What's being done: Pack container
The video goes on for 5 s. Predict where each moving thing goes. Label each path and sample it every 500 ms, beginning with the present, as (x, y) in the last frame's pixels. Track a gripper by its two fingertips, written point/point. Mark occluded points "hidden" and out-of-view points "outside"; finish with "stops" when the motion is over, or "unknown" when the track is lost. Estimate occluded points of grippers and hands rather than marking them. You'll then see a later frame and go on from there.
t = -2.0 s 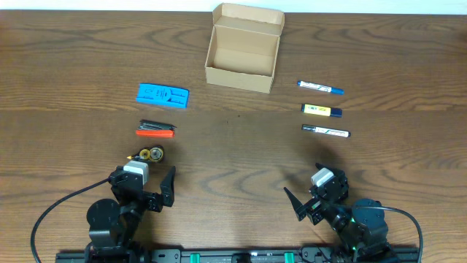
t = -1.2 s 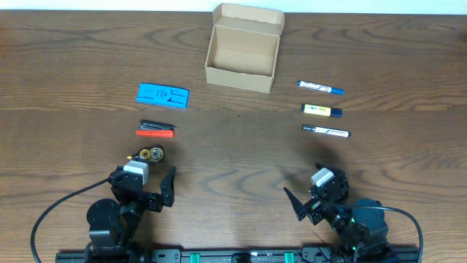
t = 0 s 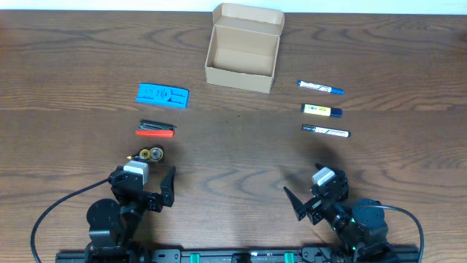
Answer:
open cardboard box: (244, 50) (244, 50) (244, 50) (244, 50) (243, 50) (243, 55) (243, 76) (236, 96) (240, 95) stops
robot's right gripper: (286, 189)/(316, 166) (287, 177)/(313, 166) (273, 139)/(301, 132) (263, 64)/(298, 66) (255, 52)/(283, 57) (273, 70)/(273, 70) (280, 84)/(280, 84) (273, 107)/(273, 107) (276, 107)/(276, 107) (262, 113)/(295, 111) (276, 101)/(316, 101)

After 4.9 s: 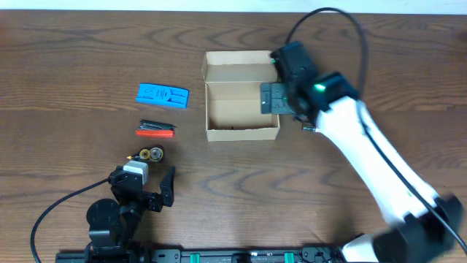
blue whiteboard eraser: (162, 96) (162, 96) (162, 96) (162, 96) (162, 96) (162, 96) (162, 96) (162, 96) (163, 96) (166, 84) (205, 67)
robot's left gripper: (138, 161)/(173, 168) (138, 161)/(173, 168) (145, 159)/(178, 168) (134, 143)/(169, 143) (151, 103)/(179, 92) (146, 92)/(172, 72) (147, 97)/(169, 74) (159, 108)/(177, 83) (165, 105)/(174, 92) (161, 107)/(172, 96) (197, 73)/(216, 72)
robot's right gripper: (269, 98)/(307, 99) (283, 120)/(325, 116) (288, 148)/(328, 140) stops

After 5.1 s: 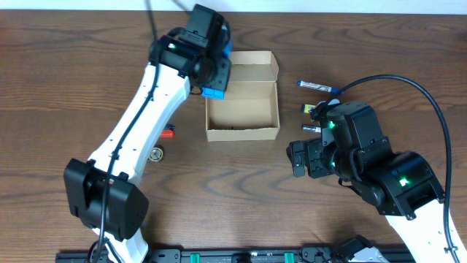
blue whiteboard eraser: (218, 64) (244, 101) (242, 112) (239, 116) stops
robot's left gripper: (206, 73)/(224, 77) (235, 95)/(237, 112) (234, 105)/(234, 120) (229, 103)/(228, 119) (232, 101)/(230, 129) (226, 84)/(233, 114) (149, 82)/(179, 94) (116, 91)/(157, 85) (117, 120)/(149, 99) (146, 136)/(163, 106) (165, 139)/(177, 109)

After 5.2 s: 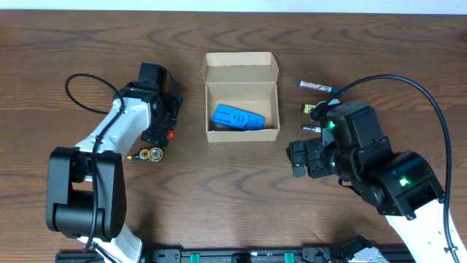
red and black stapler: (156, 129) (156, 129) (156, 130) (156, 131) (155, 125) (155, 121) hidden hidden hidden hidden (229, 106)
robot's left gripper: (164, 138)/(175, 109) (163, 140)/(173, 114) (162, 140)/(170, 119) (162, 143)/(169, 125) (164, 137)/(168, 128) (162, 121)/(167, 114) (190, 88)/(199, 87) (228, 86)/(232, 94) (227, 95)/(227, 104) (221, 97)/(221, 105) (218, 93)/(218, 108)

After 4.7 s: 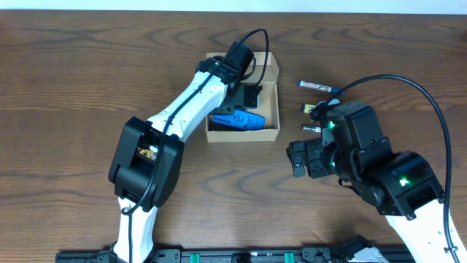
robot's left gripper: (221, 94)/(220, 107) (217, 94)/(218, 108) (210, 86)/(218, 104) (152, 110)/(168, 115) (146, 139)/(154, 138) (131, 155)/(163, 137) (139, 169)/(161, 140) (149, 167)/(163, 137) (153, 166)/(167, 137) (151, 170)/(163, 143) (153, 166)/(160, 150)

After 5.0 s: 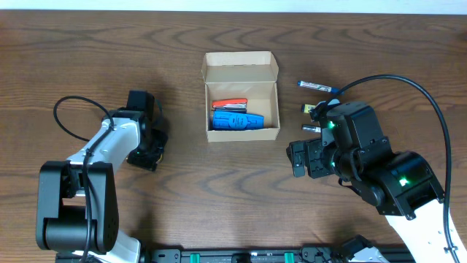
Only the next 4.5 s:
yellow and black correction tape: (147, 154) (151, 146) hidden hidden hidden hidden hidden hidden (217, 120) (217, 120)
robot's left gripper: (153, 166)/(160, 150) (154, 165)/(160, 153) (162, 127)/(174, 120) (213, 99)/(223, 111) (231, 101)/(231, 115) (225, 105)/(223, 119) (220, 97)/(220, 120) (202, 84)/(223, 112) (172, 127)/(201, 140) (147, 121)/(186, 129)
robot's right gripper: (288, 151)/(328, 142) (288, 151)/(328, 142) (288, 151)/(328, 142) (288, 151)/(328, 142) (288, 151)/(328, 142) (288, 151)/(328, 142) (288, 151)/(328, 142) (288, 151)/(328, 142) (288, 148)/(328, 141) (314, 119)/(344, 137)

